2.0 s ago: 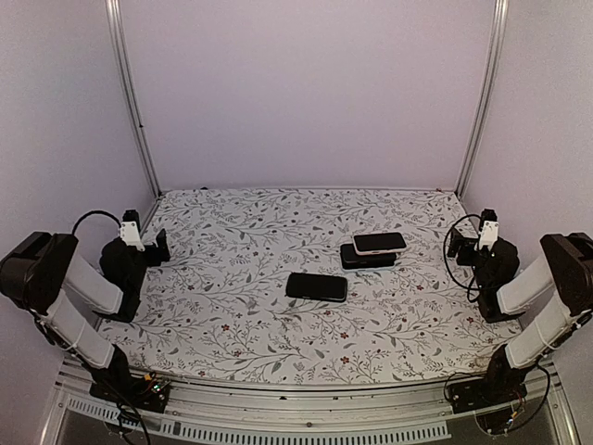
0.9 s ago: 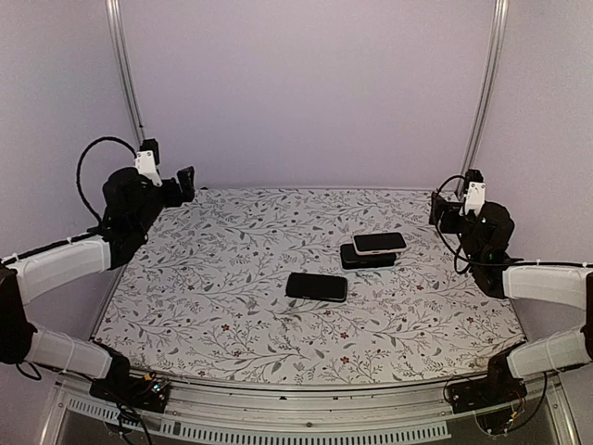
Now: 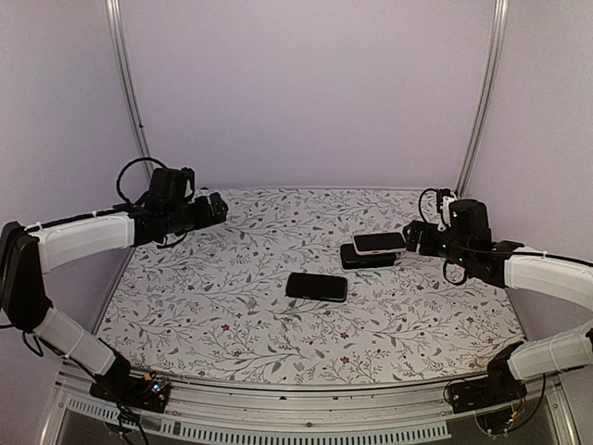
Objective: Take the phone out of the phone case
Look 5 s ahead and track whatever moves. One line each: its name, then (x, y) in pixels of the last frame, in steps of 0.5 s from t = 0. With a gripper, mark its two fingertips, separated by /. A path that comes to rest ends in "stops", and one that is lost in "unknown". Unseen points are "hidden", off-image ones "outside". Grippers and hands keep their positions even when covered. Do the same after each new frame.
black smartphone: (317, 287) (317, 287) (311, 287) (311, 287) (311, 287) (311, 287) (306, 299) (303, 300) (299, 294) (295, 284) (291, 274)
black phone case: (317, 287) (317, 287) (311, 287) (311, 287) (311, 287) (311, 287) (306, 299) (303, 300) (299, 294) (295, 284) (291, 274)
robot's left gripper: (197, 218)/(227, 208) (233, 249)/(261, 237) (233, 261)/(259, 245) (225, 260)/(250, 242) (229, 258)/(252, 238) (230, 256)/(252, 236) (234, 257)/(255, 236) (241, 266)/(260, 244) (251, 278)/(269, 255) (254, 281)/(270, 260) (264, 270)/(275, 254)
robot's right gripper: (404, 230)/(436, 235) (349, 272)/(376, 271) (313, 283)/(340, 284) (281, 292)/(309, 281) (301, 273)/(321, 253) (305, 290)/(323, 273) (301, 315)/(321, 295) (302, 316)/(327, 296) (301, 316)/(323, 297) (300, 311)/(319, 294) (284, 289)/(306, 274)

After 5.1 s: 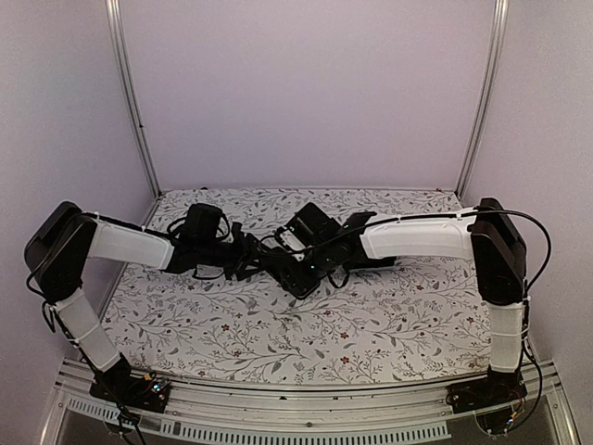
black smartphone: (290, 273) (294, 257) (295, 230) (290, 197) (293, 188) stops
black phone case: (290, 273) (294, 257) (295, 230) (290, 197) (293, 188) stops
robot's left gripper: (265, 267)/(274, 253) (272, 250)/(274, 247) (274, 222)/(275, 219) (264, 187)/(263, 184) (266, 179)/(264, 176) (265, 175)/(263, 172) stops
robot's right gripper: (284, 287)/(306, 272) (287, 273)/(310, 260) (290, 248)/(317, 237) (322, 208)/(337, 207) (330, 200)/(338, 203) (333, 198)/(340, 204) (332, 200)/(338, 207) (333, 200)/(338, 207) (333, 199)/(338, 206) (330, 205)/(335, 214) (331, 202)/(335, 210)

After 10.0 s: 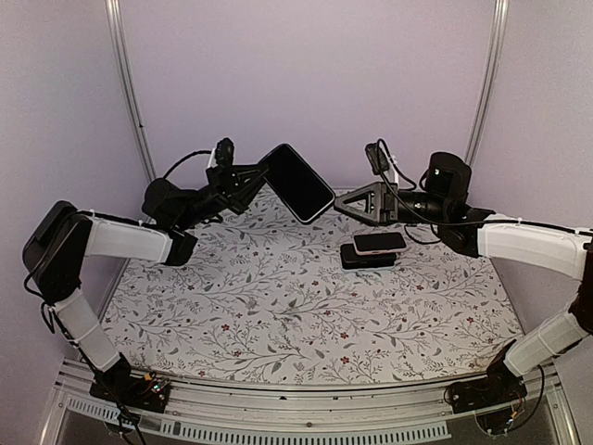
black smartphone: (296, 184) (295, 184) (296, 187) (304, 197) (313, 211) (315, 222) (305, 235) (289, 255) (271, 278) (259, 293) (259, 293)
black phone case: (296, 184) (295, 184) (296, 188) (304, 198) (313, 212) (315, 223) (309, 237) (303, 241) (300, 234) (299, 228) (297, 225)
robot's left gripper: (270, 170)/(268, 168) (269, 169)/(267, 167) (270, 169)/(268, 167) (278, 175)/(276, 173) (292, 197)/(290, 195) (294, 204)/(293, 202) (290, 222)/(291, 219) (277, 247)/(286, 237) (267, 254)/(279, 244) (265, 255)/(278, 246) (274, 251)/(286, 244)
robot's right gripper: (335, 204)/(335, 207) (333, 207)/(334, 213) (331, 214)/(333, 221) (326, 222)/(330, 229) (321, 210)/(323, 216) (318, 213)/(319, 215) (309, 229)/(310, 231) (304, 233)/(307, 235) (291, 221)/(294, 222) (306, 218)/(309, 218) (297, 220)/(300, 221)

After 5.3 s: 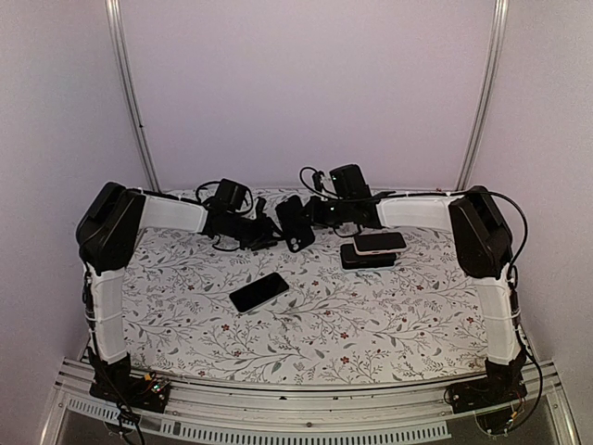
black smartphone: (259, 293) (259, 293) (259, 293) (259, 293) (259, 293) (261, 296) (266, 304) stops
black phone case: (296, 223) (295, 239) stops
phone in pink case: (379, 243) (379, 243) (379, 243) (379, 243) (379, 243) (379, 243) (379, 243) (379, 243) (377, 241) (374, 234) (352, 221)
robot's left gripper: (277, 243)/(285, 238) (270, 239)/(281, 234) (269, 236)/(279, 230) (267, 234)/(279, 228) (261, 249)/(277, 243) (248, 285)/(269, 281) (253, 305)/(275, 301) (251, 301)/(275, 298) (258, 267)/(281, 264) (271, 233)/(292, 229) (281, 214)/(300, 213)
robot's right gripper: (297, 217)/(299, 218) (298, 208)/(311, 212) (320, 215)/(343, 220) (366, 225)/(392, 234) (390, 229)/(411, 244) (398, 229)/(417, 245) (394, 234)/(412, 250) (393, 239)/(406, 254) (394, 236)/(399, 243) (394, 224)/(395, 226) (372, 205)/(373, 207)

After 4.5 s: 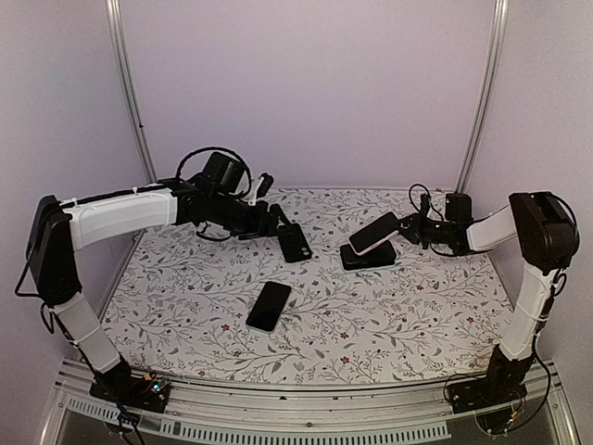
phone in pink case: (374, 234) (350, 220) (324, 241) (321, 247) (320, 245) (302, 217) (304, 194) (304, 188) (303, 187) (302, 183) (304, 180)
robot's left gripper: (271, 233)/(292, 229) (281, 214)/(300, 213) (299, 213)/(310, 212) (316, 229)/(321, 229) (319, 237)/(320, 237) (294, 203)/(294, 202) (292, 180)/(292, 178) (294, 179)/(293, 177) (292, 178)/(291, 176) (291, 174)/(290, 172) (291, 173)/(290, 171)
robot's right gripper: (394, 224)/(395, 226) (372, 205)/(373, 207) (342, 220)/(343, 221) (338, 225)/(339, 226) (336, 221)/(339, 223) (339, 222)/(348, 225) (330, 218)/(338, 224) (329, 216)/(337, 223) (329, 216)/(336, 223) (330, 212)/(335, 218) (329, 217)/(335, 224)

